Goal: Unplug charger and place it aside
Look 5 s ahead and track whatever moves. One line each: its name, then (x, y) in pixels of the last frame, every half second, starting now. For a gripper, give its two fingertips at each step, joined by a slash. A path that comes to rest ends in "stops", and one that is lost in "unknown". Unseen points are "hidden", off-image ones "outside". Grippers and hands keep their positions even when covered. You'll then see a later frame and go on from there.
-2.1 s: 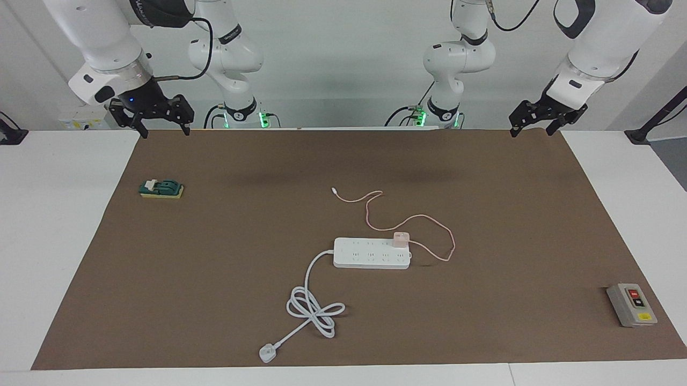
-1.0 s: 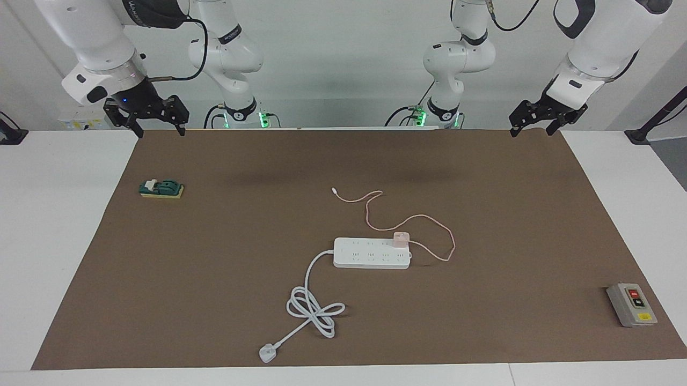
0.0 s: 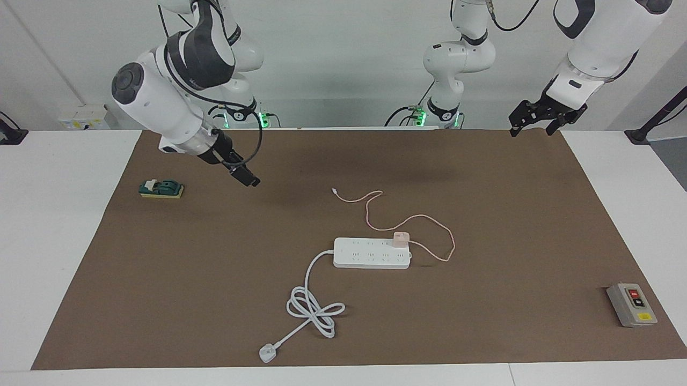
robot's left gripper: (515, 134)/(549, 132) (496, 150)/(516, 132) (469, 177)/(473, 153) (444, 216)/(443, 188) (420, 247)/(416, 217) (415, 254)/(410, 225) (406, 249)/(402, 221) (402, 250)/(399, 223) (403, 250)/(400, 224) (404, 250)/(401, 225) (400, 246)/(398, 232)
robot's right gripper: (241, 162)/(257, 182) (288, 181)/(290, 210) (310, 202)/(309, 232) (327, 213)/(327, 241) (341, 229)/(340, 258) (348, 231)/(349, 259) (353, 229)/(356, 256) (352, 232)/(356, 259) (351, 235)/(354, 262) stops

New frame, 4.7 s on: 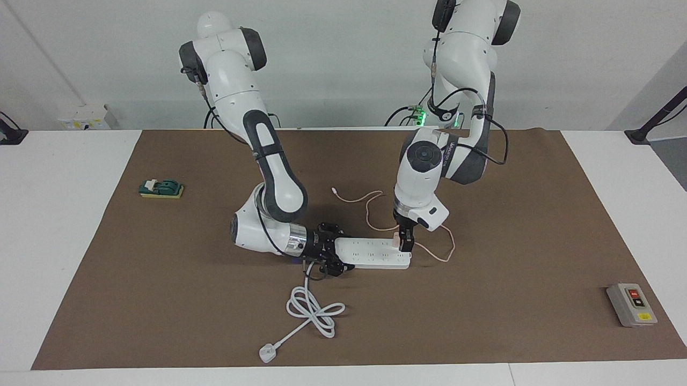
pink charger with cable: (401, 239) (401, 239) (401, 238) (403, 234) (409, 223) (432, 217) (482, 216) (516, 215) (503, 210) (495, 205) (493, 203)
robot's left gripper: (403, 250)/(401, 227) (398, 245)/(397, 237) (398, 245)/(397, 237) (398, 245)/(398, 236) (407, 226)/(409, 216) (429, 220)/(435, 212) (472, 215)/(481, 212) (514, 212)/(523, 212) (490, 204)/(499, 205) (481, 199)/(489, 200) (496, 196)/(516, 197)
robot's right gripper: (350, 240)/(353, 266) (350, 240)/(353, 266) (350, 240)/(353, 266) (350, 240)/(353, 266) (350, 240)/(353, 266) (352, 239)/(356, 265) (352, 233)/(354, 261) (332, 216)/(335, 245) (296, 190)/(307, 215) (241, 179)/(267, 192) (178, 174)/(215, 171)

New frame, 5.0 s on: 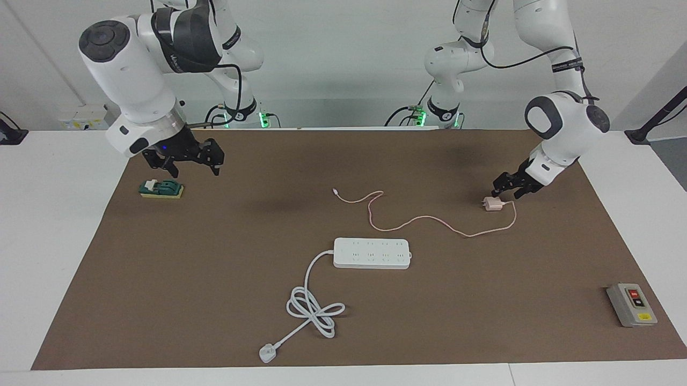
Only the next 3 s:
robot's left gripper: (494, 196)/(514, 198) (527, 189)/(552, 190) (546, 170)/(575, 168) (525, 161)/(558, 159) (513, 160)/(547, 159) (493, 158)/(530, 159) (494, 160)/(529, 156)
robot's right gripper: (180, 175)/(217, 173) (155, 140)/(195, 136) (142, 133)/(182, 132) (146, 134)/(185, 131) stops

